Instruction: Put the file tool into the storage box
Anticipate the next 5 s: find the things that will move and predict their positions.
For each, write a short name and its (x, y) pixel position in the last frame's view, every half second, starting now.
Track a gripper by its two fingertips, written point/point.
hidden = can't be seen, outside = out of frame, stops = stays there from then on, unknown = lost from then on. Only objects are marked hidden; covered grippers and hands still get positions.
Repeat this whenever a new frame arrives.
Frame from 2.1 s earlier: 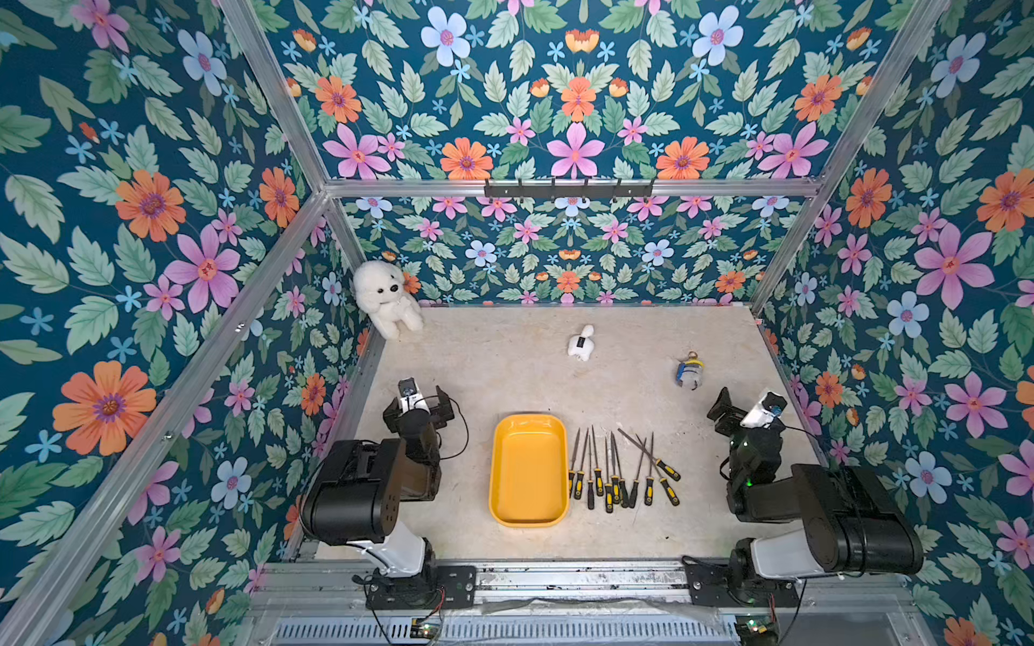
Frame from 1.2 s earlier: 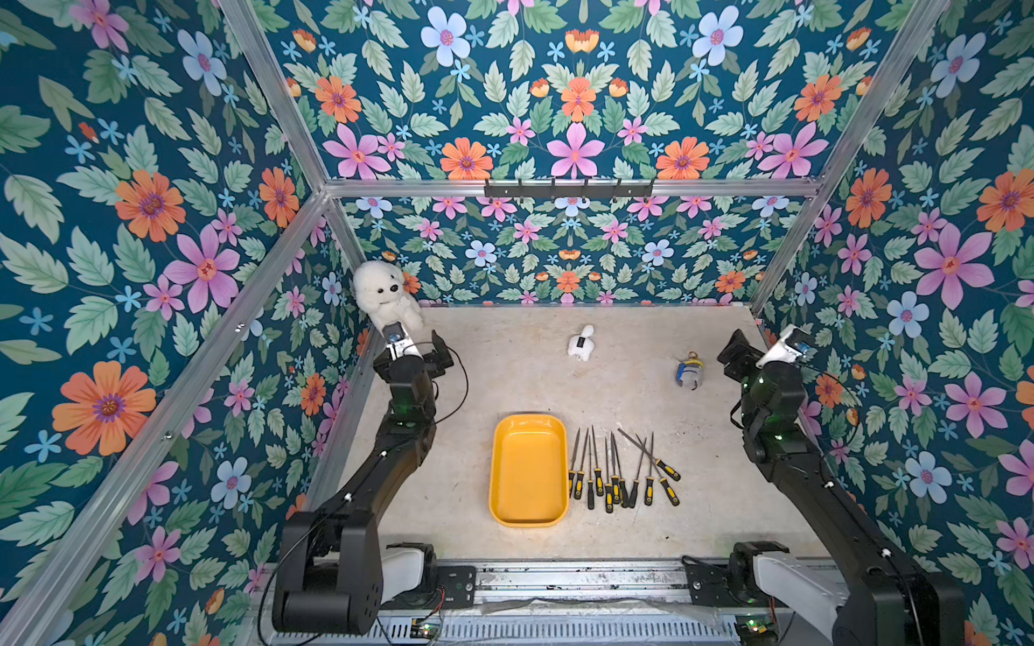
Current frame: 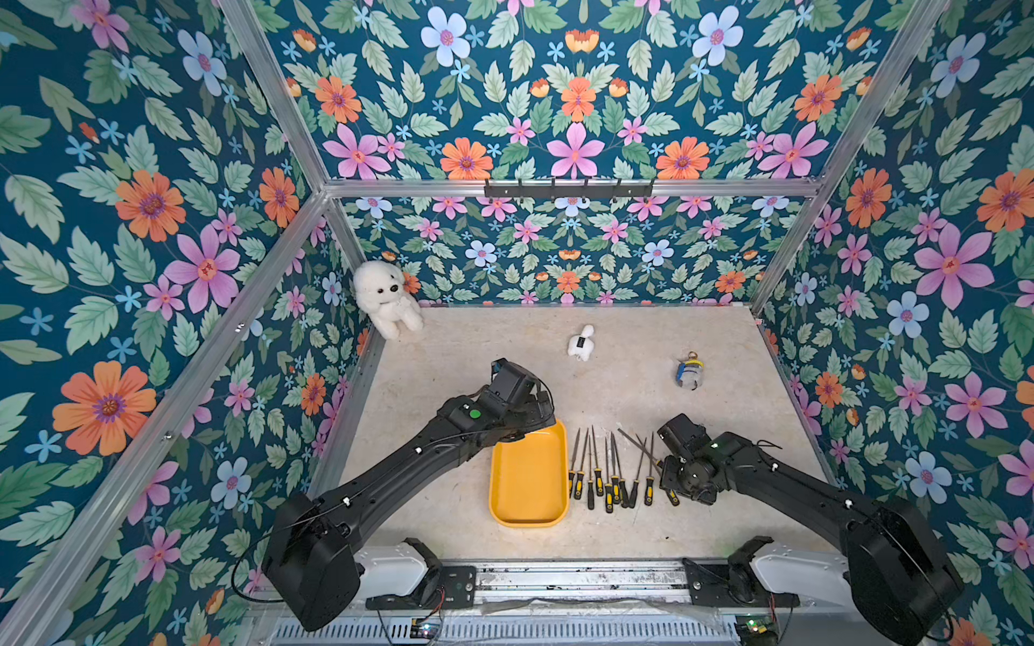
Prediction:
file with black and yellow handle: (658, 470) (658, 470) (656, 470) (654, 463) (650, 444) (633, 451) (623, 454) (612, 457) (575, 465) (538, 473) (509, 480)
left gripper: (528, 431)/(553, 422) (527, 439)/(549, 430) (523, 444)/(546, 434) (523, 447)/(545, 437) (537, 435)/(558, 424) (588, 403)/(600, 387) (597, 413)/(606, 401) (606, 423)/(611, 415) (571, 433)/(576, 428) (535, 443)/(541, 440) (507, 451)/(515, 451)
right gripper: (661, 484)/(685, 494) (651, 489)/(674, 499) (653, 493)/(672, 499) (656, 489)/(666, 492) (647, 475)/(655, 480) (630, 476)/(635, 486) (620, 476)/(625, 485) (611, 475)/(616, 484) (621, 474)/(630, 485) (630, 473)/(644, 486) (638, 474)/(656, 487)

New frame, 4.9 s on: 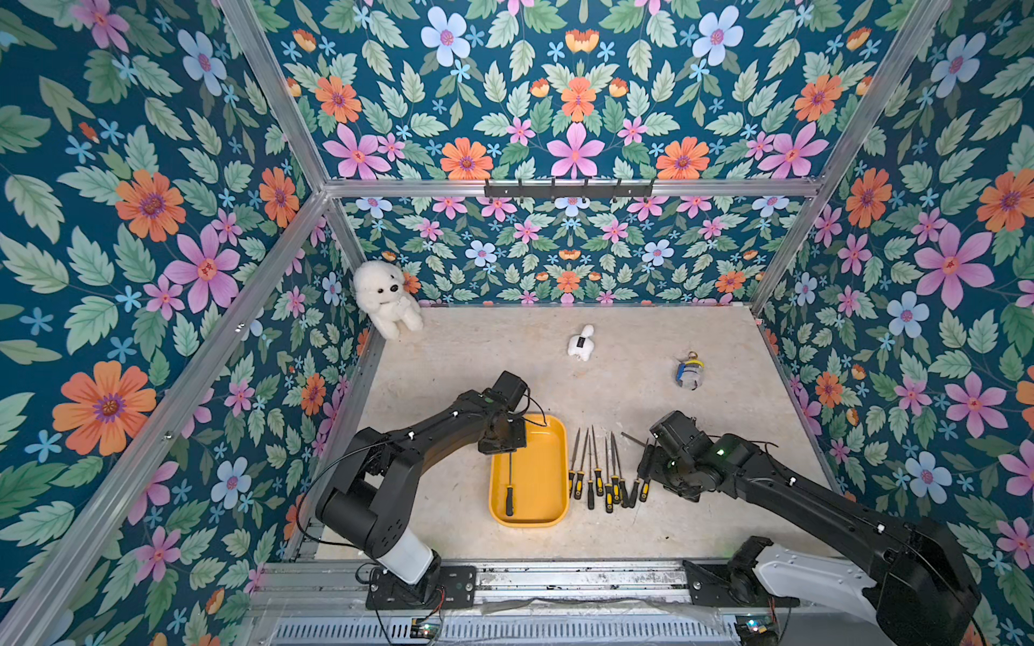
file with black and yellow handle: (648, 468) (648, 468) (648, 468) (645, 455) (633, 449) (599, 450) (564, 450) (530, 451) (526, 470) stops
left gripper: (507, 451)/(514, 451) (507, 454)/(520, 452) (502, 433)/(532, 428) (504, 428)/(535, 422) (565, 412)/(585, 396) (552, 417)/(567, 405) (539, 422)/(549, 415) (525, 426)/(532, 425) (523, 448)/(529, 448) (519, 447)/(533, 445) (513, 431)/(540, 425)
right gripper: (638, 472)/(656, 486) (638, 481)/(658, 493) (640, 488)/(653, 493) (638, 476)/(646, 481) (630, 475)/(635, 483) (624, 468)/(631, 478) (617, 461)/(626, 473) (611, 454)/(622, 468) (622, 473)/(637, 487) (627, 483)/(642, 493) (628, 486)/(640, 491)

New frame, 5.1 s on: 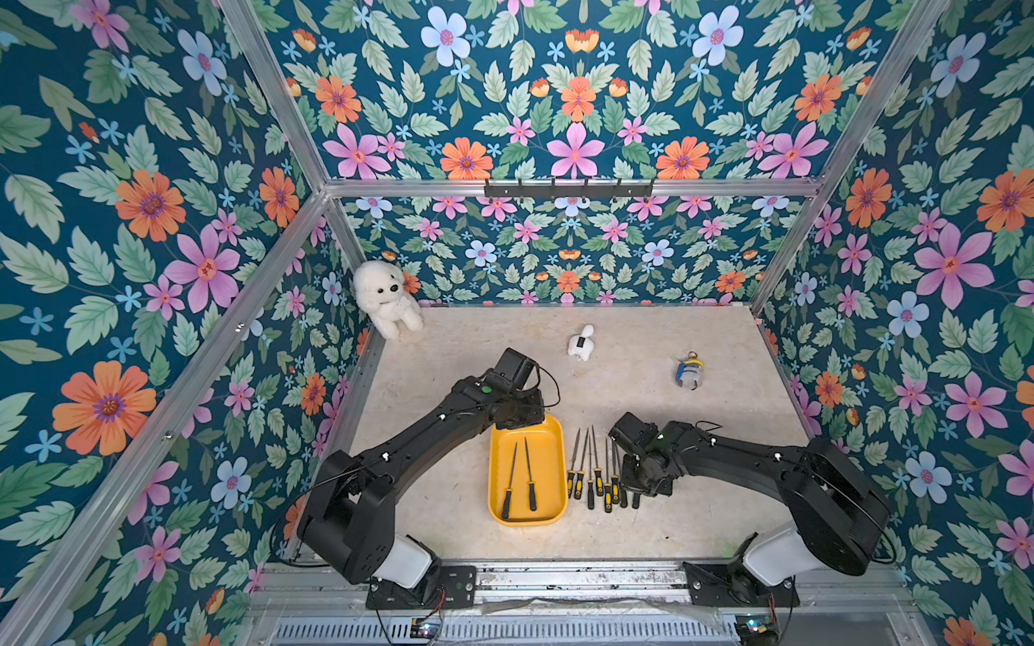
file with black and yellow handle: (635, 475) (627, 457) (601, 452) (591, 452) (528, 446) (515, 475) stops
left gripper: (512, 428)/(541, 422) (535, 413)/(561, 399) (585, 430)/(603, 417) (588, 430)/(595, 425) (522, 422)/(530, 420) (511, 451)/(517, 451) (513, 451)/(524, 449) (515, 452)/(532, 447) (510, 439)/(535, 432) stops
right gripper: (628, 486)/(640, 491) (624, 475)/(632, 480) (598, 468)/(603, 476) (590, 467)/(595, 476) (609, 441)/(620, 457) (641, 467)/(659, 480) (629, 475)/(646, 485) (617, 483)/(633, 491) (620, 487)/(634, 493) (623, 492)/(635, 497) (625, 499)/(636, 503)

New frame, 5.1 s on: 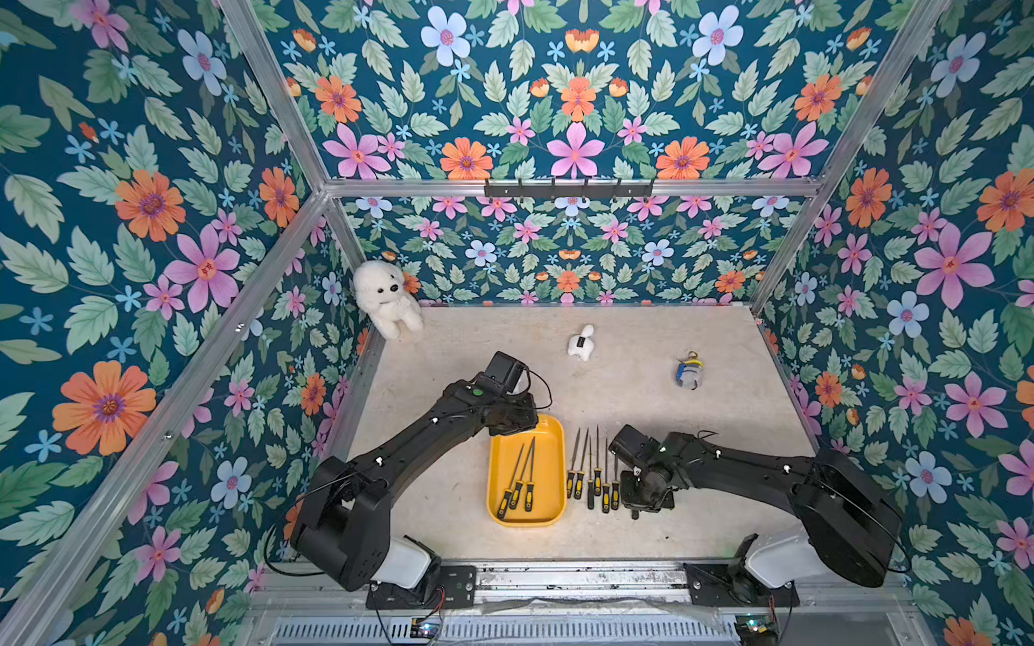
file with black and yellow handle: (628, 484) (615, 469) (589, 459) (575, 462) (558, 459) (534, 464) (535, 478) stops
left gripper: (506, 434)/(535, 428) (531, 431)/(557, 419) (570, 430)/(585, 419) (573, 433)/(580, 427) (553, 432)/(559, 428) (528, 433)/(535, 432) (529, 448)/(536, 446) (532, 454)/(538, 452) (515, 439)/(543, 433) (515, 427)/(544, 420) (513, 431)/(542, 422)
right gripper: (625, 501)/(637, 504) (615, 490)/(621, 496) (586, 483)/(591, 493) (571, 483)/(577, 495) (579, 473)/(587, 490) (606, 469)/(618, 485) (622, 485)/(639, 497) (614, 486)/(632, 496) stops

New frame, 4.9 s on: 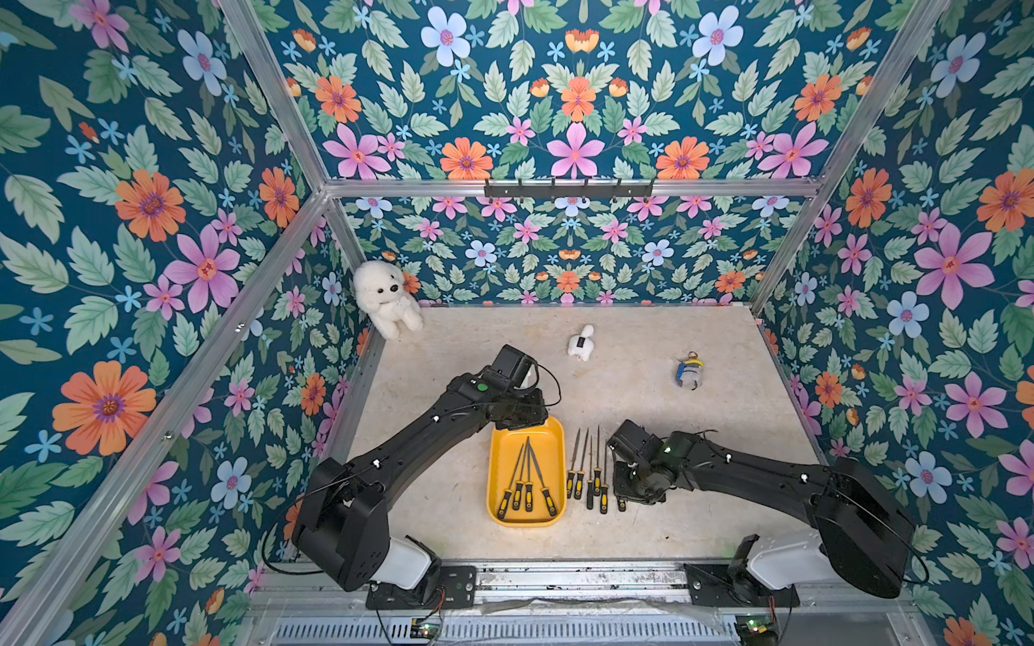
file with black and yellow handle: (617, 475) (618, 475) (615, 471) (595, 456) (581, 458) (566, 460) (532, 458) (532, 478) stops
left gripper: (514, 430)/(543, 422) (512, 433)/(541, 425) (520, 432)/(548, 422) (559, 430)/(578, 415) (567, 430)/(581, 420) (545, 426)/(558, 416) (525, 434)/(532, 433) (525, 454)/(532, 453) (522, 451)/(538, 447) (515, 435)/(545, 427) (521, 424)/(551, 414)
right gripper: (614, 491)/(625, 496) (615, 497)/(626, 502) (613, 495)/(622, 499) (593, 482)/(598, 492) (579, 479)/(584, 489) (575, 473)/(580, 485) (612, 465)/(624, 480) (609, 483)/(625, 494) (598, 487)/(616, 497) stops

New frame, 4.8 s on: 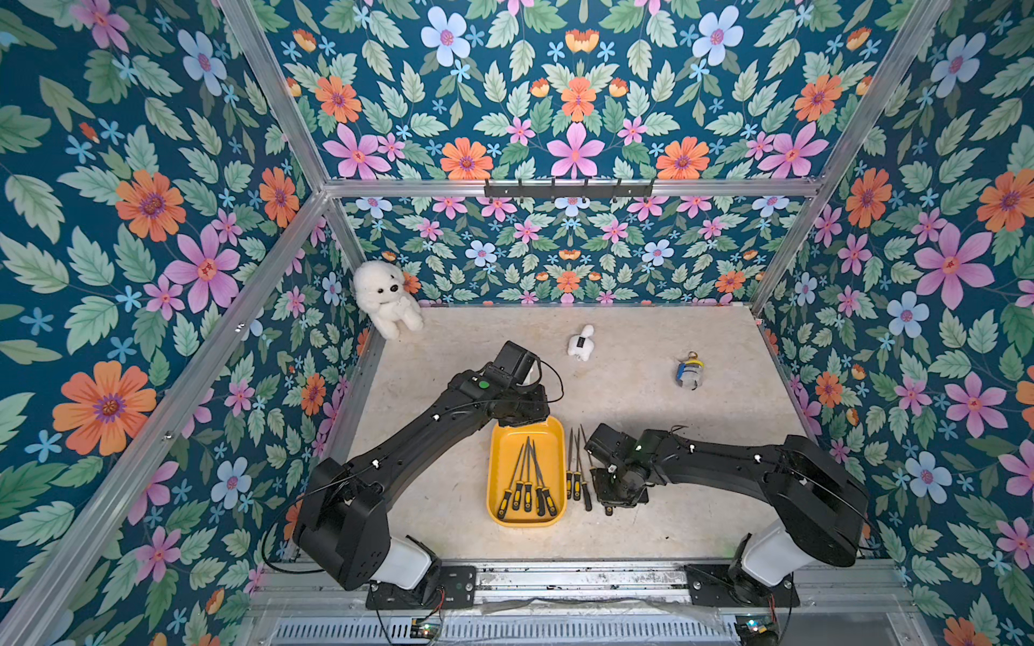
file with black and yellow handle: (606, 478) (606, 457) (590, 453) (584, 451) (582, 452) (554, 444) (507, 471) (503, 484) stops
left gripper: (515, 426)/(546, 418) (528, 422)/(559, 409) (562, 426)/(581, 413) (574, 420)/(586, 411) (573, 423)/(580, 418) (546, 411)/(552, 407) (503, 439)/(511, 438) (495, 450)/(508, 448) (488, 446)/(512, 442) (492, 427)/(523, 417) (528, 423)/(554, 408)
right gripper: (601, 497)/(612, 501) (604, 484)/(612, 489) (589, 476)/(596, 485) (583, 475)/(589, 484) (580, 475)/(587, 487) (574, 462)/(582, 479) (589, 474)/(601, 488) (591, 480)/(606, 490) (591, 481)/(604, 487) (593, 477)/(603, 482) (580, 474)/(587, 482)

